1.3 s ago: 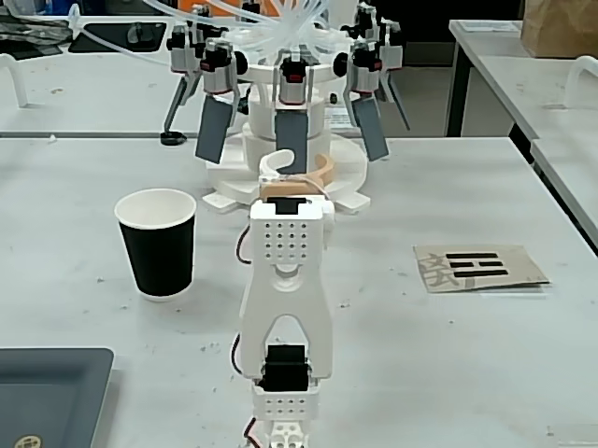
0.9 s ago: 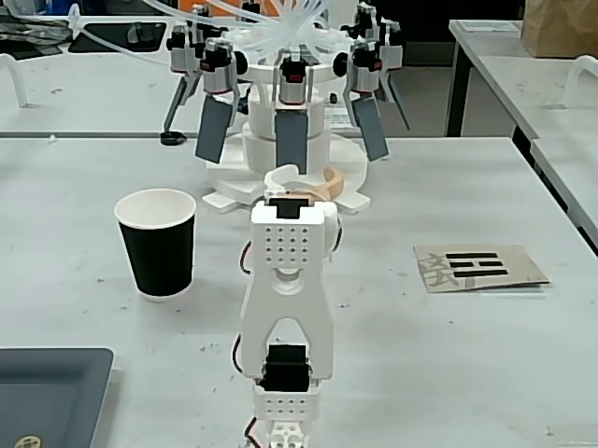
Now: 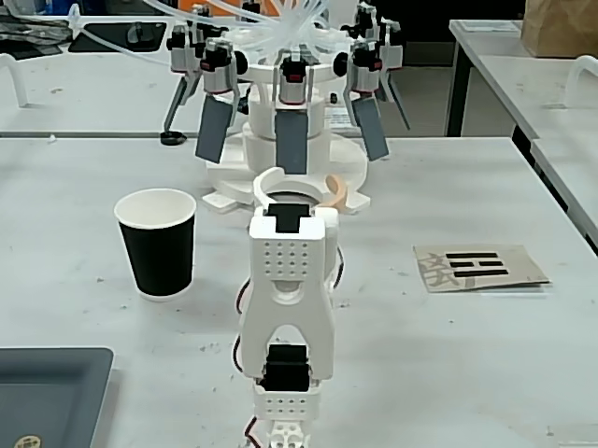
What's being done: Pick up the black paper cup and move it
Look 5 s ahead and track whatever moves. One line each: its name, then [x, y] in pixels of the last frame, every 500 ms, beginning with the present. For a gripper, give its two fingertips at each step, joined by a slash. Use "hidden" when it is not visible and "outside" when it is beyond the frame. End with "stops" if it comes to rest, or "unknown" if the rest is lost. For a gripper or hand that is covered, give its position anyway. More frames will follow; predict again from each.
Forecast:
white and tan gripper: [281, 172]/[330, 178] [227, 190]/[305, 186] [173, 209]/[280, 193] [127, 231]/[256, 204] [112, 236]/[236, 208] [97, 235]/[216, 203] [86, 236]/[203, 202] [76, 235]/[194, 202] [81, 233]/[189, 208] [111, 222]/[188, 211] [134, 216]/[188, 211]

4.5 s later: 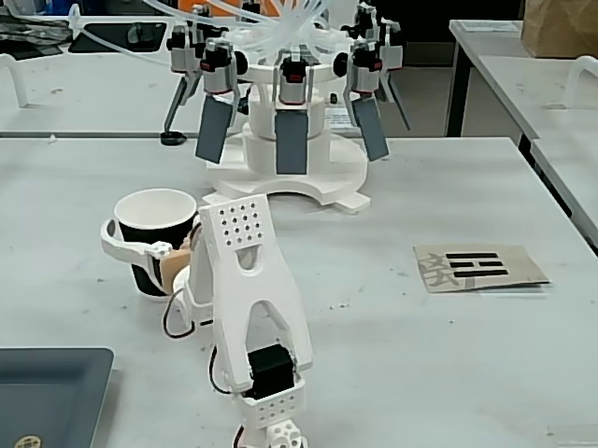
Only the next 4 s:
black paper cup: [158, 245] [165, 240] [166, 229] [190, 215] [215, 211] [241, 209] [274, 216] [287, 209] [295, 198]
white and tan gripper: [111, 222]/[188, 211] [134, 216]/[188, 211] [134, 206]/[189, 201] [159, 192]/[212, 188] [186, 187]/[238, 185] [213, 183]/[265, 183] [247, 189]/[301, 190] [262, 183]/[314, 185] [271, 174]/[322, 176]

